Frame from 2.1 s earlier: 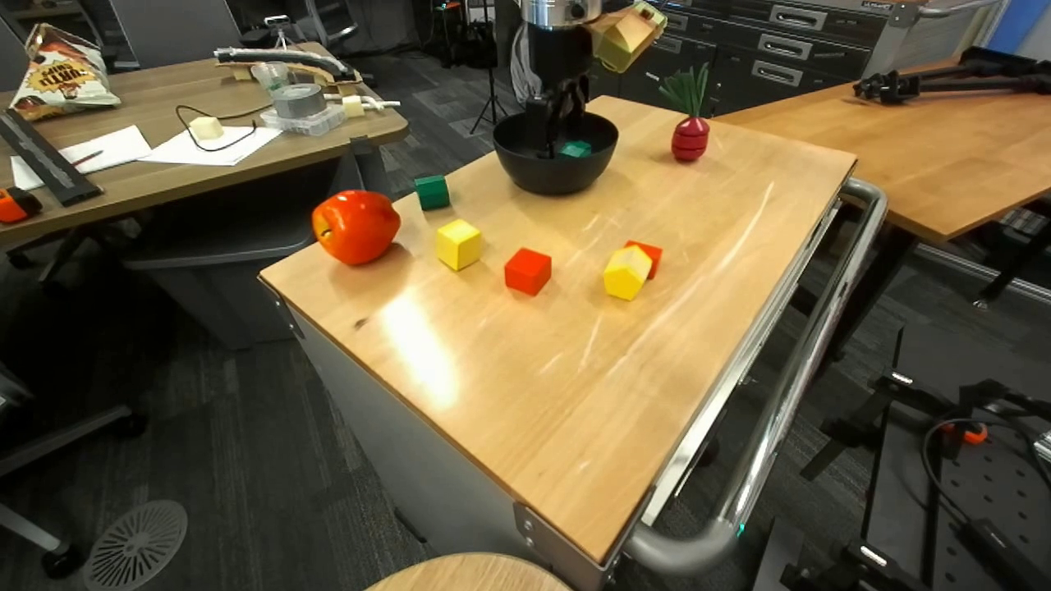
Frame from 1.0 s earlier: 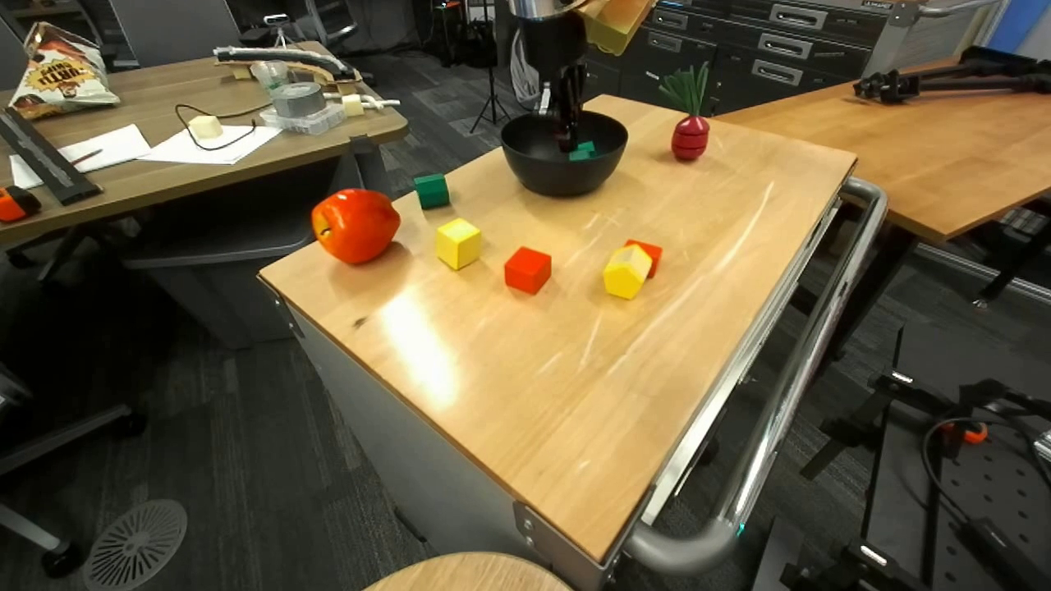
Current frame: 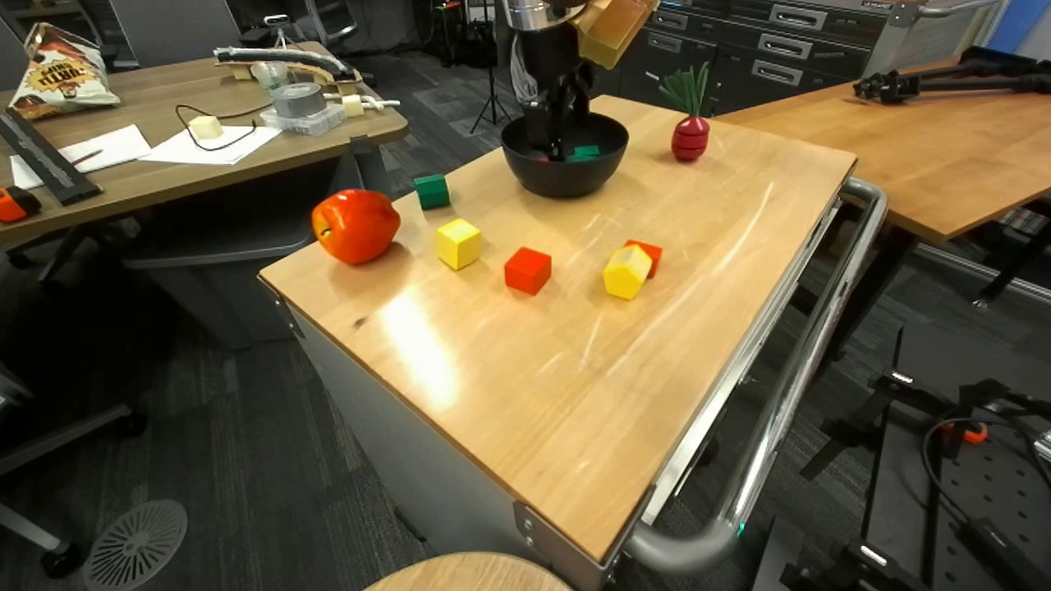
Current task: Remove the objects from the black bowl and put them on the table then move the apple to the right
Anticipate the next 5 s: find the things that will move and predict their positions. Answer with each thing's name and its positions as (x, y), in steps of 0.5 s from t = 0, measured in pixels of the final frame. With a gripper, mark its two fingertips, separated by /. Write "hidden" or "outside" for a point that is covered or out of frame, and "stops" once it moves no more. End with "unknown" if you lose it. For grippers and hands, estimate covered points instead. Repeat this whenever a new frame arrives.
red cube: (547, 167) hidden hidden hidden (545, 171) (545, 171) (545, 171) (545, 169) (539, 138) (540, 209) (535, 295)
gripper: (581, 129)/(559, 166) (579, 157)/(555, 193) (579, 171)/(561, 194) (565, 169)/(561, 174) (552, 131)/(545, 136) (550, 155)/(524, 170) (560, 172)/(528, 191) (553, 178)/(539, 186) (549, 138)/(538, 146) (556, 203)/(553, 219) (544, 302)/(549, 326)

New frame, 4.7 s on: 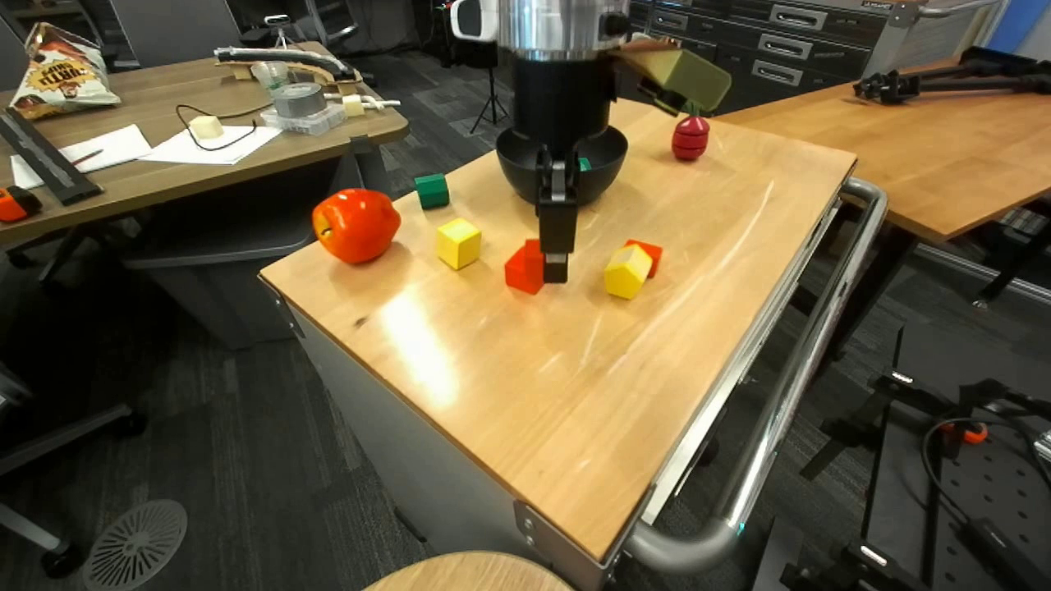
red cube: (544, 259) (528, 325) stops
green pentagonal block: (575, 172) hidden hidden (575, 172) (575, 172) (575, 172) (582, 174) (587, 175) (588, 142) (665, 120) (729, 166)
green cube: (575, 167) hidden hidden (575, 167) (575, 167) (575, 167) hidden hidden (576, 118) (641, 112) (699, 157)
gripper: (554, 261)/(555, 281) (538, 322)/(543, 348) (521, 224)/(520, 277) (596, 77)/(581, 116) (592, 107)/(575, 144) (572, 145)/(551, 179) (595, 169)/(576, 203) (592, 180)/(579, 203) (583, 154)/(569, 176) (649, 107)/(636, 129) (745, 180)/(732, 200)

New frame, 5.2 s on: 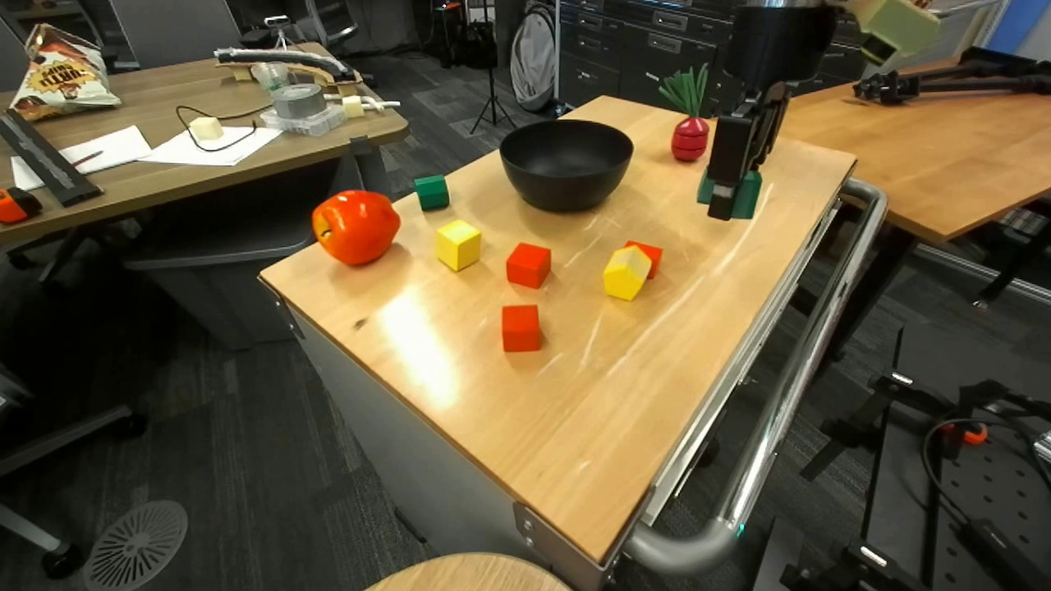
green pentagonal block: (742, 195) (717, 202) (688, 246) stops
green cube: (713, 186) (694, 189) (690, 215) stops
gripper: (736, 200)/(720, 219) (716, 206)/(697, 222) (711, 203)/(687, 229) (681, 138)/(656, 172) (608, 52)/(588, 90) (614, 57)/(597, 99) (495, 46)/(481, 100) (422, 110)/(400, 145) (417, 106)/(394, 141) (419, 107)/(395, 142) (398, 117)/(350, 147)

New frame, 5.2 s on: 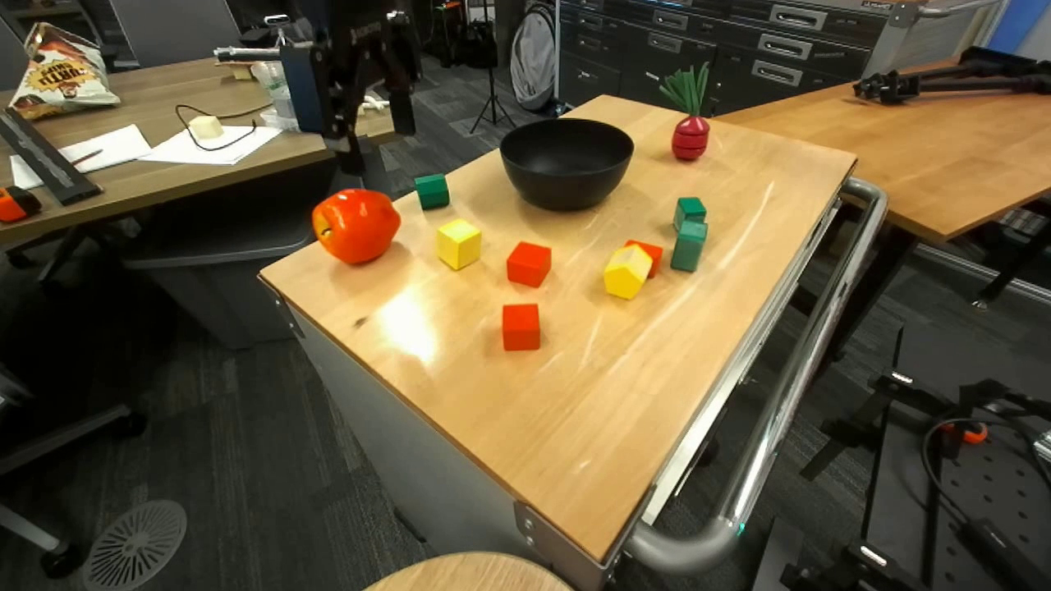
red apple: (356, 227) (356, 227) (356, 227) (356, 227) (348, 228) (345, 219) (330, 123) (468, 66) (627, 88) (712, 105) (747, 116)
gripper: (406, 137)/(359, 176) (406, 146)/(365, 193) (390, 174)/(348, 221) (372, 188)/(327, 235) (369, 204)/(328, 248) (367, 200)/(327, 243) (355, 107)/(307, 141) (492, 45)/(445, 80) (654, 61)/(600, 90) (789, 113)/(732, 130) (855, 132)/(797, 145)

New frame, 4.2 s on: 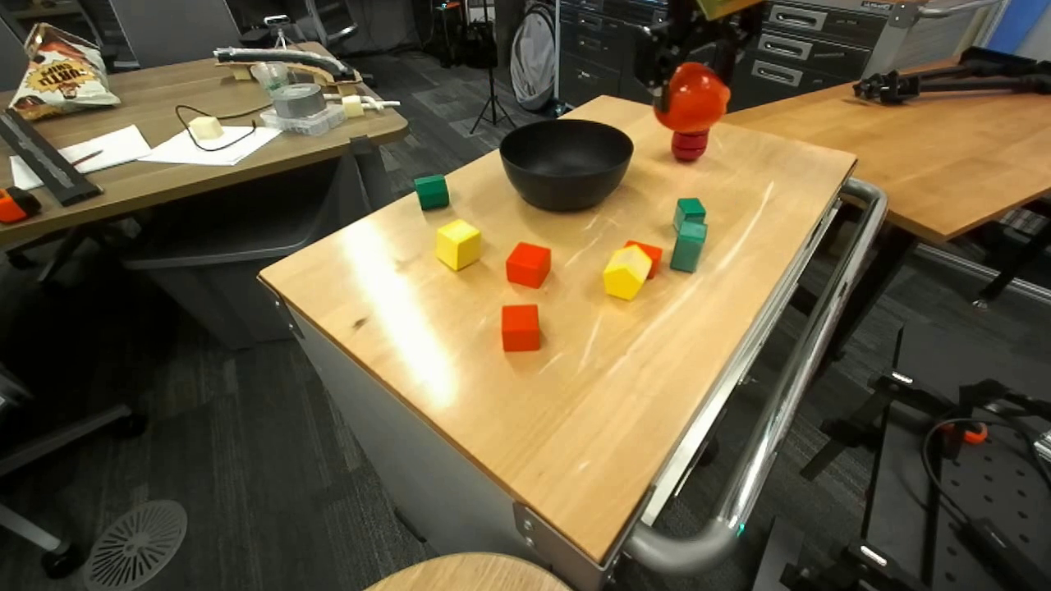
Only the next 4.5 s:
green cube: (690, 215) (690, 215) (690, 215) (689, 216) (684, 223) (679, 231) stops
red apple: (691, 99) (726, 110) (761, 121) (790, 133) (744, 153) (699, 174) (676, 184) (718, 167) (728, 162) (727, 159)
gripper: (715, 84)/(660, 109) (829, 126)/(771, 141) (859, 131)/(801, 143) (813, 125)/(757, 138) (737, 158)/(679, 162) (688, 205)/(629, 185) (705, 195)/(649, 172) (756, 167)/(698, 156) (765, 169)/(700, 163) (827, 132)/(756, 128)

